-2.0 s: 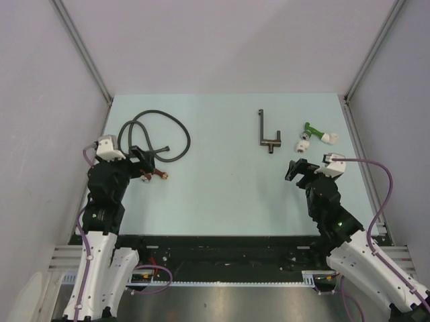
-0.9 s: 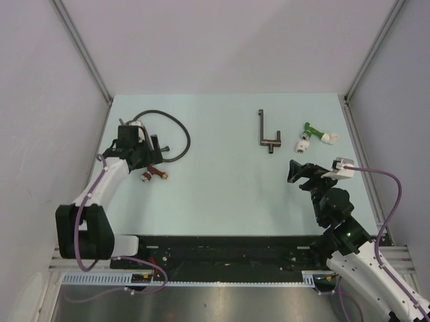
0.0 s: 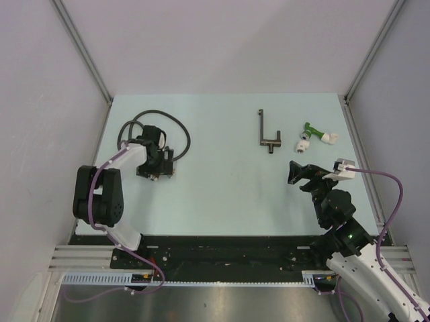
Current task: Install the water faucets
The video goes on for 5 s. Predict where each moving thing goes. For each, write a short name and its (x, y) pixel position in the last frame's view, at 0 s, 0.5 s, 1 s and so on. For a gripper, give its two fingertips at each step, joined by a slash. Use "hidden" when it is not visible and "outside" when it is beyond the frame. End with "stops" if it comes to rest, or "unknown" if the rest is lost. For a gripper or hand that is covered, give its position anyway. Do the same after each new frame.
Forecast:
red-brown faucet: (161, 172) (165, 170) (166, 169) (173, 167) (190, 161) (191, 164) (190, 163) (189, 162) (188, 161) (188, 161) (192, 162)
robot's left gripper: (148, 177)/(169, 177) (149, 176)/(167, 177) (155, 179)/(167, 180) (165, 176)/(174, 178) (179, 170)/(188, 172) (180, 175)/(189, 178) (179, 174)/(188, 176) (178, 172)/(188, 175) (178, 172)/(188, 175) (178, 172)/(188, 175) (170, 164)/(190, 170)
robot's right gripper: (292, 161)/(314, 166) (289, 162)/(311, 166) (277, 164)/(300, 164) (259, 172)/(278, 168) (231, 189)/(244, 181) (210, 181)/(222, 175) (198, 169)/(209, 163) (193, 165)/(200, 162) (192, 163)/(199, 160) (195, 161)/(197, 160) (198, 162)/(201, 160)

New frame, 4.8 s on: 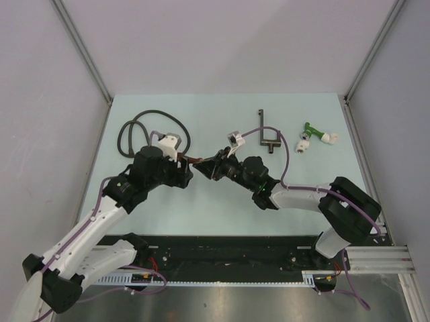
red-brown faucet: (189, 162) (198, 164) (197, 174) (194, 177) (192, 178) (190, 174) (180, 169) (175, 178) (170, 178) stops
white elbow fitting: (302, 146) (302, 146) (302, 146) (302, 146) (302, 146) (302, 146) (302, 146) hidden (302, 146) (302, 147) (290, 169)
robot's left gripper: (174, 169)/(192, 175) (183, 168)/(195, 176) (193, 171)/(197, 179) (193, 169)/(191, 175) (191, 172)/(191, 173) (190, 167)/(191, 169) (179, 163)/(181, 165) (175, 173)/(178, 174) (168, 173)/(172, 175) stops
robot's right gripper: (194, 163)/(198, 161) (205, 164)/(208, 161) (205, 173)/(207, 169) (203, 174)/(205, 170) (201, 179)/(202, 174) (213, 176)/(225, 160) (254, 154)/(273, 151) (286, 141)/(305, 150) (298, 138)/(310, 144) (304, 142)/(307, 143) (291, 165)/(293, 166)

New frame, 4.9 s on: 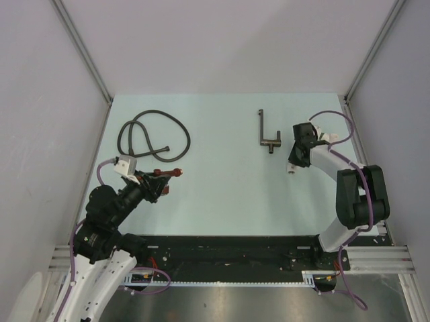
red-brown faucet: (167, 177) (167, 177) (167, 177) (167, 177) (167, 177) (167, 177) (167, 177) (167, 177) (168, 177) (171, 178) (185, 161)
white elbow fitting: (292, 168) (271, 182) hidden hidden (267, 184) hidden hidden (267, 184) (267, 184) (261, 181) (248, 153)
robot's left gripper: (165, 173)/(169, 175) (165, 173)/(169, 174) (165, 173)/(169, 175) (165, 174)/(169, 175) (165, 174)/(169, 175) (165, 174)/(169, 175) (166, 174)/(170, 175) (166, 174)/(170, 175) (166, 174)/(170, 175) (168, 174)/(172, 175) (184, 162)/(187, 164)
robot's right gripper: (293, 162)/(295, 163) (261, 174)/(278, 177) (256, 186)/(273, 190) (231, 189)/(249, 189) (252, 180)/(272, 182) (245, 185)/(266, 186) (238, 182)/(257, 181) (262, 181)/(280, 184) (260, 185)/(275, 188) (262, 186)/(269, 187) (247, 160)/(254, 159)

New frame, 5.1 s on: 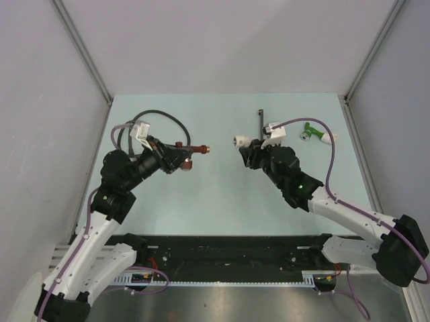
red-brown faucet: (190, 154) (201, 142) (194, 145) (194, 146) (193, 146) (193, 147) (193, 148) (194, 147) (196, 147) (197, 146) (200, 147)
white elbow fitting: (243, 142) (237, 132) (232, 132) (229, 134) (225, 137) (225, 139) (226, 141) (225, 140) (227, 141) stops
robot's left gripper: (189, 149)/(192, 150) (200, 136)/(202, 138) (192, 140)/(194, 144) (190, 141)/(192, 145) (190, 140)/(191, 144) (192, 141)/(193, 145) (192, 142)/(193, 146) (193, 142)/(194, 146) (195, 142)/(196, 146) (196, 142)/(198, 146) (199, 143)/(200, 148)
robot's right gripper: (242, 148)/(250, 146) (235, 137)/(242, 134) (230, 137)/(238, 134) (227, 136)/(235, 133) (224, 140)/(232, 136) (222, 144)/(231, 140) (223, 145)/(232, 141) (222, 143)/(231, 139) (224, 145)/(234, 141) (225, 145)/(235, 141) (226, 147)/(236, 143)

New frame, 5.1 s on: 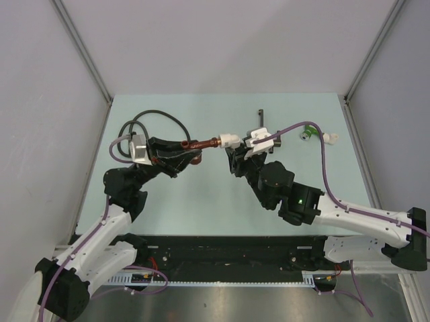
red-brown faucet: (200, 148) (202, 150) (204, 154) (206, 159) (208, 164) (209, 168) (210, 170) (211, 170) (210, 172) (211, 170) (210, 162)
white elbow fitting: (230, 142) (233, 145) (233, 149) (233, 154) (232, 160) (232, 162) (232, 164) (233, 164) (232, 165) (233, 175) (242, 187)
robot's left gripper: (199, 144)/(201, 148) (202, 147)/(204, 153) (205, 151)/(207, 157) (207, 157)/(208, 163) (208, 163)/(209, 169) (208, 169)/(209, 175) (209, 170)/(210, 176) (209, 170)/(210, 176) (209, 173)/(209, 179) (209, 171)/(210, 177) (209, 159)/(211, 164)
robot's right gripper: (227, 147)/(237, 144) (230, 152)/(239, 148) (232, 156)/(241, 152) (232, 161)/(241, 158) (232, 168)/(239, 164) (231, 172)/(238, 169) (233, 170)/(240, 167) (234, 169)/(241, 166) (234, 171)/(240, 169) (236, 166)/(243, 164) (240, 154)/(252, 150)

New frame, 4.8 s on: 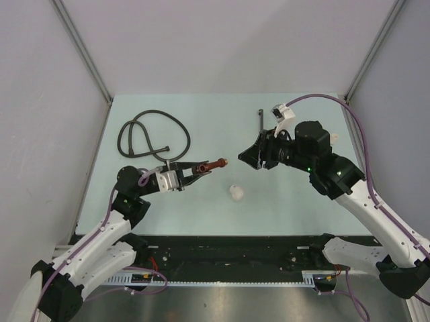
red-brown faucet: (211, 166) (207, 153) (198, 146) stops
white elbow fitting: (236, 193) (255, 175) (259, 174) (256, 174) (252, 174) (249, 174) (247, 177) (239, 186) stops
robot's left gripper: (210, 164)/(211, 170) (206, 149)/(209, 153) (195, 141)/(198, 142) stops
robot's right gripper: (239, 156)/(248, 152) (248, 161)/(265, 157) (259, 167)/(276, 166) (252, 172)/(267, 173) (239, 179)/(254, 178) (253, 167)/(266, 169) (245, 170)/(256, 171) (237, 183)/(247, 182) (240, 178)/(250, 178) (235, 180)/(245, 180) (237, 184)/(241, 184)

